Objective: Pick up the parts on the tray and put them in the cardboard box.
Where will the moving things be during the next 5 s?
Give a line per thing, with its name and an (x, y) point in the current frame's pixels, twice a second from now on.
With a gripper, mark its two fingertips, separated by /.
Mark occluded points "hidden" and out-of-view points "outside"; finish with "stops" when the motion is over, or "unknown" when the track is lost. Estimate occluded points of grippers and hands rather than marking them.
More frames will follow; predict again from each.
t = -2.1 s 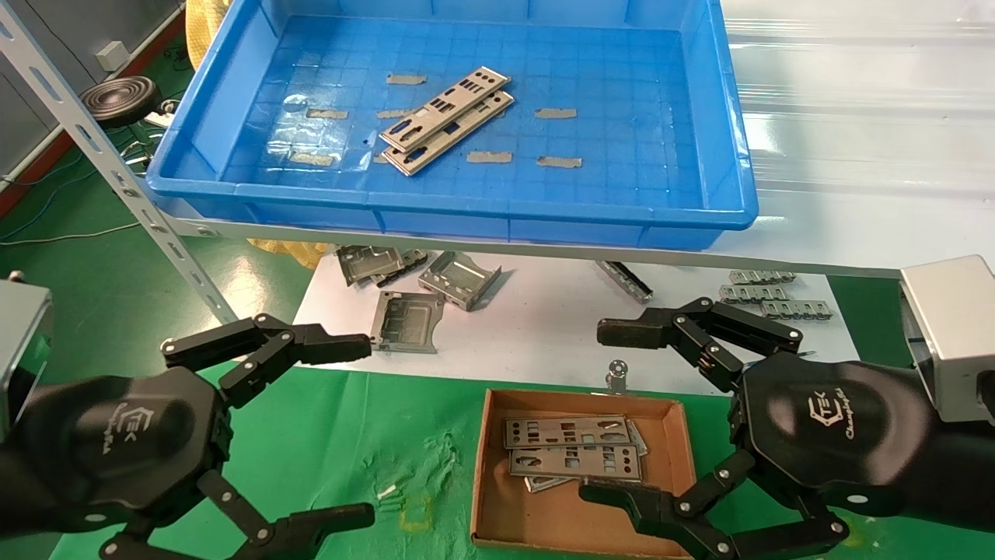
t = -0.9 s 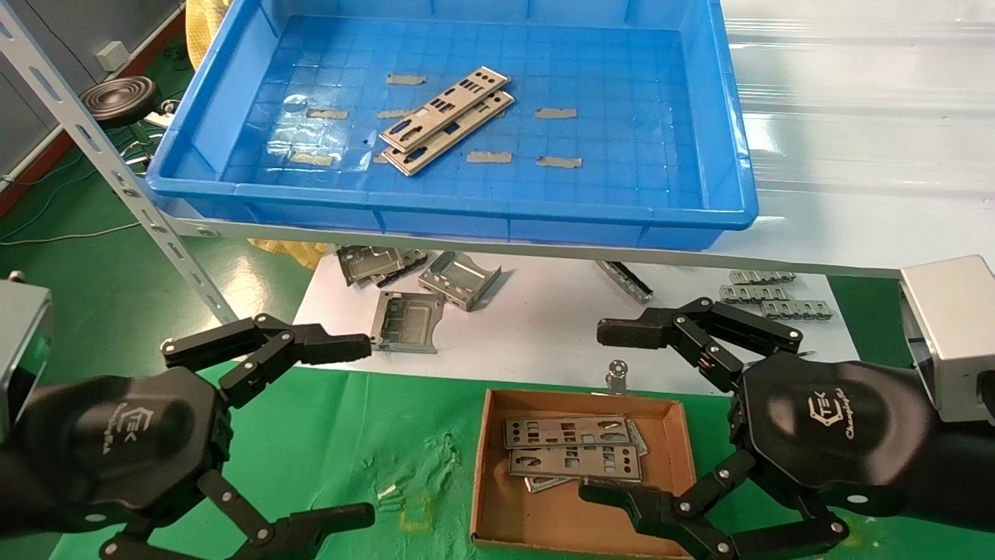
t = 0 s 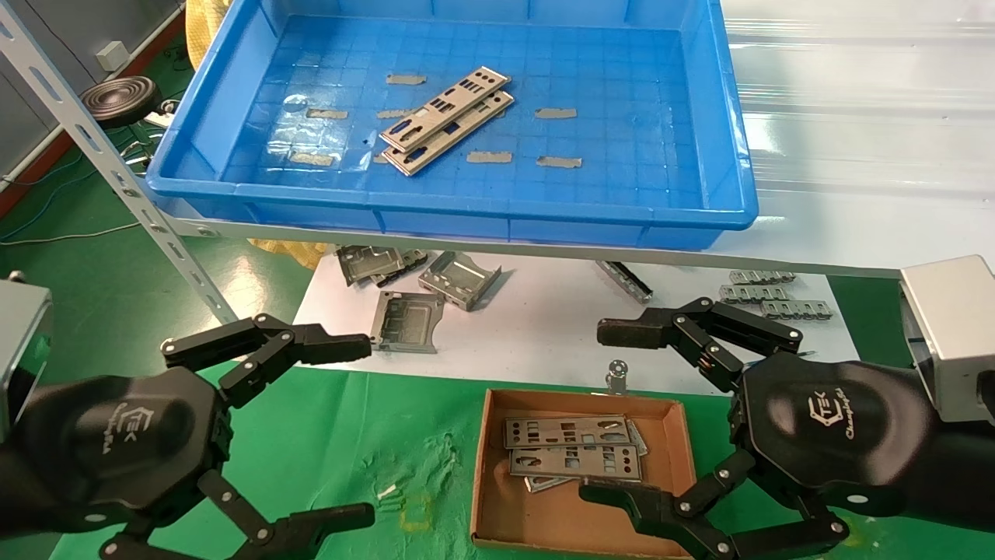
robot's left gripper: (361, 499)/(360, 364) (361, 499)/(360, 364) (361, 499)/(360, 364) (361, 499)/(360, 364) (361, 499)/(360, 364) (361, 499)/(360, 364) (361, 499)/(360, 364) (361, 499)/(361, 364) (416, 328)/(395, 223) (465, 70)/(422, 4) (475, 52)/(424, 16)
robot's right gripper: (590, 493)/(597, 335) (590, 493)/(597, 335) (589, 493)/(596, 335) (581, 479)/(588, 343) (567, 444)/(572, 367) (562, 414)/(564, 392) (562, 406)/(563, 399) (562, 406)/(563, 399) (562, 406)/(563, 399) (562, 411)/(563, 395) (565, 437)/(570, 372)

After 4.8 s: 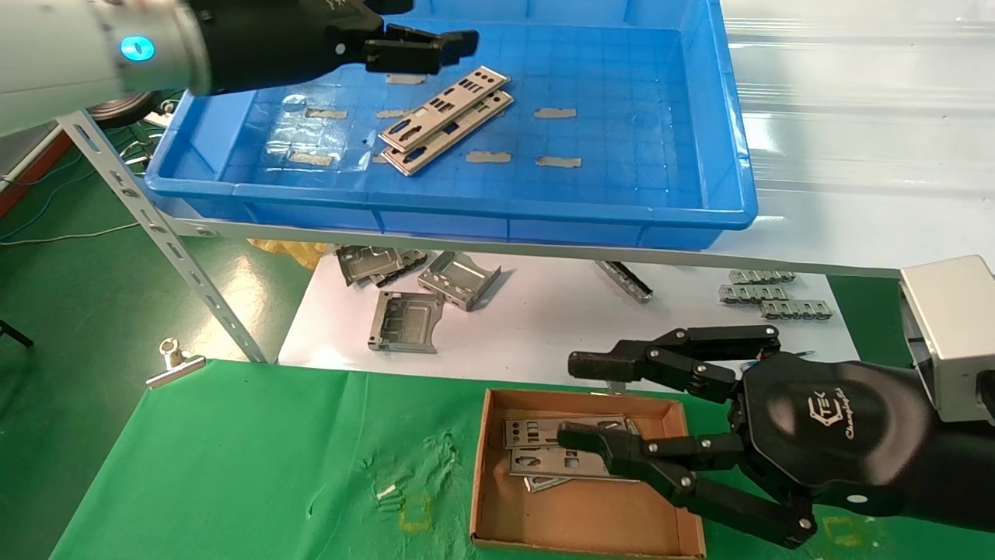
metal I/O shield plate: (445, 109) (445, 109) (445, 109) (444, 108) (441, 107) (434, 90) (449, 34) (515, 185) (532, 278) (549, 371) (566, 464)
robot's left gripper: (475, 43)/outside (479, 76)/(430, 42) (482, 101)/(435, 67) (481, 106)/(437, 76) (475, 109)/(446, 90) (471, 69)/(452, 57) (495, 29)/(477, 11) (527, 177)/(520, 146) (544, 365)/(543, 329) (589, 442)/(587, 412) (594, 480)/(593, 451)
robot's right gripper: (563, 424)/(566, 383) (572, 460)/(579, 355) (586, 488)/(593, 338) stops

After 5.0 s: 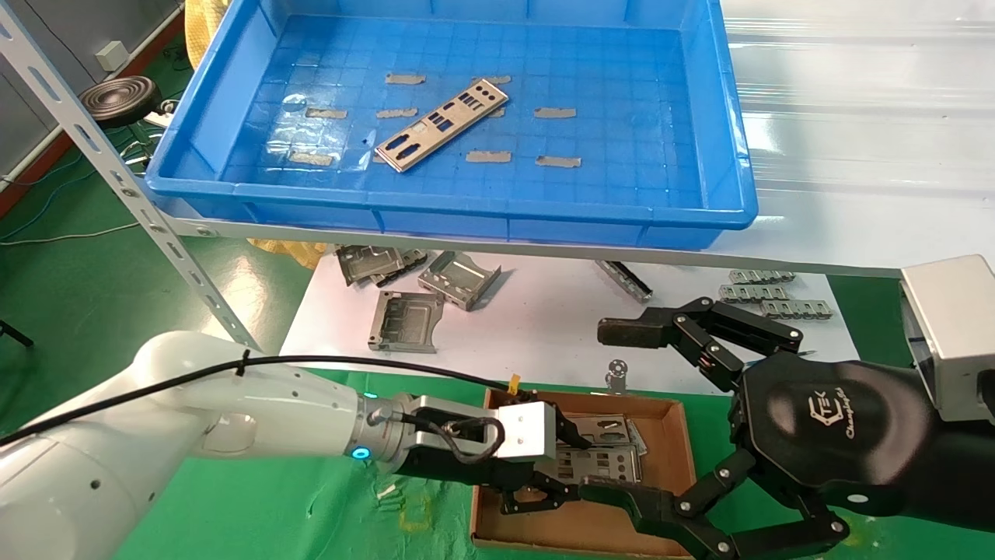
robot's left gripper: (594, 480)/(593, 451) (600, 462)/(597, 425) (607, 474)/(595, 409) (600, 481)/(584, 400) (571, 461)/(553, 377) (513, 441)/(497, 352) (443, 444)/(432, 342) (373, 486)/(371, 357) (353, 509)/(354, 370) (358, 503)/(358, 366) (359, 500)/(359, 365)

